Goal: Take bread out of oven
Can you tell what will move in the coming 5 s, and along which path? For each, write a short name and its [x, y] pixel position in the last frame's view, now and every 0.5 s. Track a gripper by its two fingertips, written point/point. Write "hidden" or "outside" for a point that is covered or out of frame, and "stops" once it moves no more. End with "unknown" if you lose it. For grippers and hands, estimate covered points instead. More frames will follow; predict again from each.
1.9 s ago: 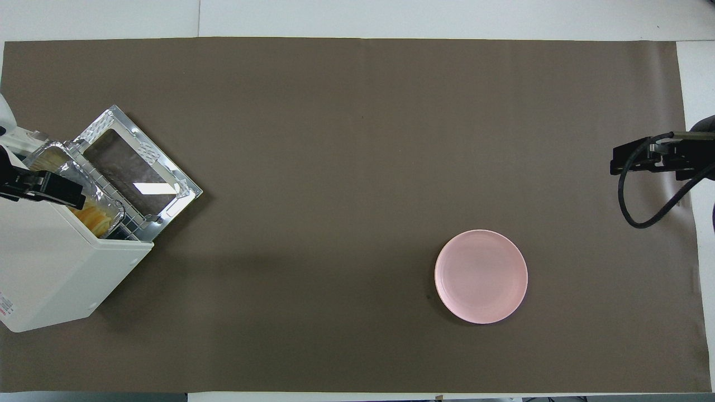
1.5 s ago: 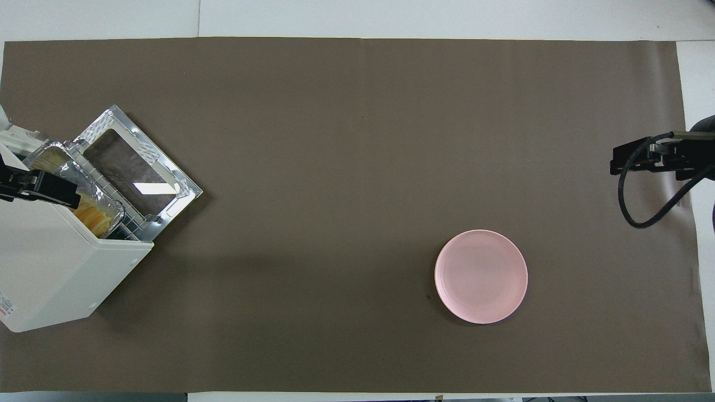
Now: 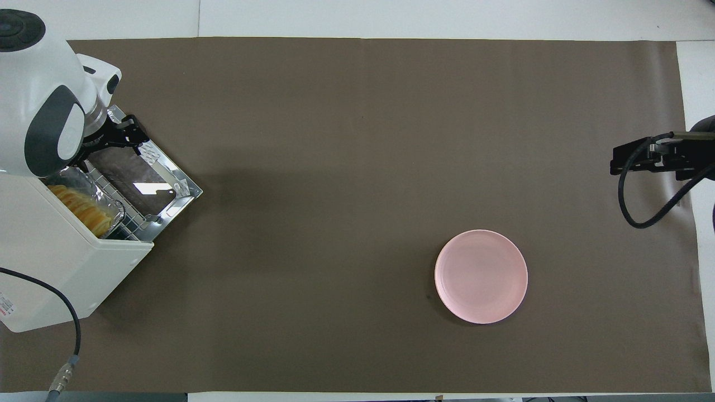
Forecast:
aluminium foil tray: [71, 192] [71, 192] [71, 192] [71, 192] [69, 189] [90, 180] [226, 196] [288, 200] [351, 196] [366, 205] [369, 213]
golden ridged bread roll: [78, 208] [78, 208] [78, 208] [78, 208] [76, 203] [92, 188] [227, 197] [285, 202] [346, 199] [360, 209] [364, 219]
robot's left gripper: [133, 153]/[85, 170] [131, 169]/[86, 189] [132, 169]/[94, 188] [109, 183]/[100, 188] [99, 183]/[98, 184] [145, 151]/[145, 151] [263, 160]/[262, 160] [355, 199]/[355, 199] [386, 201]/[385, 201] [394, 212]/[393, 212] [411, 213]/[383, 213]

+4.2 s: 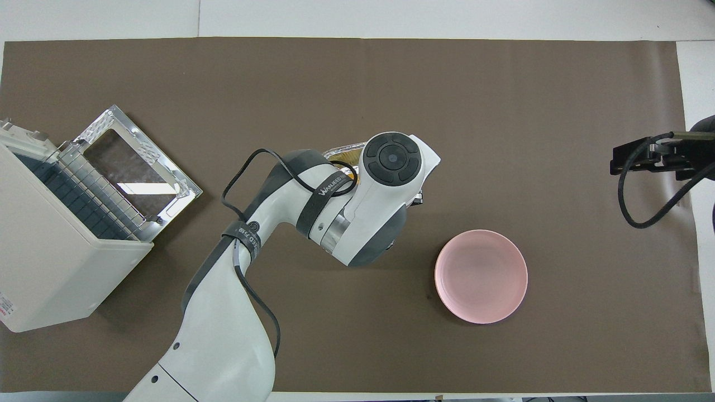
aluminium foil tray: [362, 199] [368, 210] [368, 213] [368, 214] [368, 214] [368, 214] [368, 214] [368, 214] [371, 215] [395, 189] [449, 161]
golden ridged bread roll: [356, 202] [363, 215] [363, 220] [362, 221] [362, 221] [362, 221] [362, 221] [362, 221] [365, 221] [390, 195] [442, 169]
robot's left gripper: [389, 204]/[389, 204] [400, 214]/[390, 214] [412, 197]/[369, 201] [282, 148]/[234, 161] [122, 163]/[68, 174] [105, 209]/[45, 218] [101, 206]/[42, 213] [99, 204]/[40, 208] stops
robot's right gripper: [678, 173]/[616, 168] [678, 173]/[616, 168] [678, 173]/[616, 168] [653, 164]/[592, 163] [515, 170]/[464, 176] [452, 180]/[406, 184] [422, 194]/[381, 196] [417, 206]/[379, 205] [406, 218]/[393, 217] [408, 205]/[407, 205] [496, 162]/[496, 161]

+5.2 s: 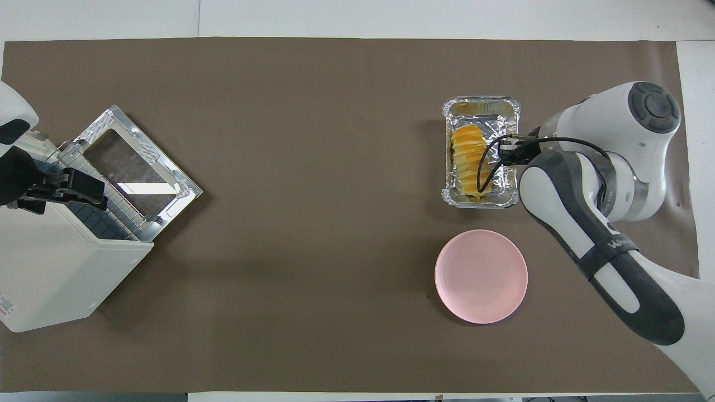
aluminium foil tray: [480, 152] [493, 157] [478, 162] [472, 163] stops
golden ridged bread roll: [471, 161] [482, 164] [468, 169] [462, 171] [460, 172] [460, 172] [460, 172] [462, 172] [476, 188] [476, 261] [477, 278]
robot's right gripper: [524, 164]/[524, 163] [516, 166]/[516, 166] [495, 173]/[494, 173] [510, 170]/[490, 169] [505, 161]/[464, 165] [490, 172]/[452, 174] [474, 175]/[452, 176] [462, 172]/[456, 172] [485, 201]/[481, 200] [477, 270]/[473, 269] [479, 281]/[475, 281]

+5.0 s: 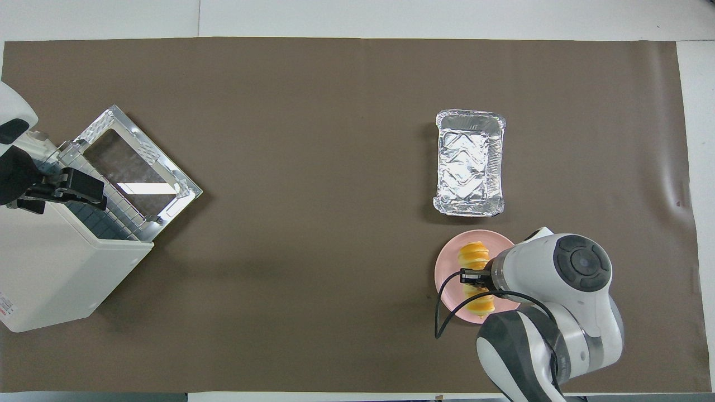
robot's right gripper: [479, 281]/[475, 281] [484, 278]/[480, 278] [491, 274]/[487, 273] [520, 263]/[485, 259] [629, 227]/[573, 224] [714, 193]/[648, 190] [705, 179]/[640, 178] outside/[653, 186] [707, 187]/[642, 187] stops

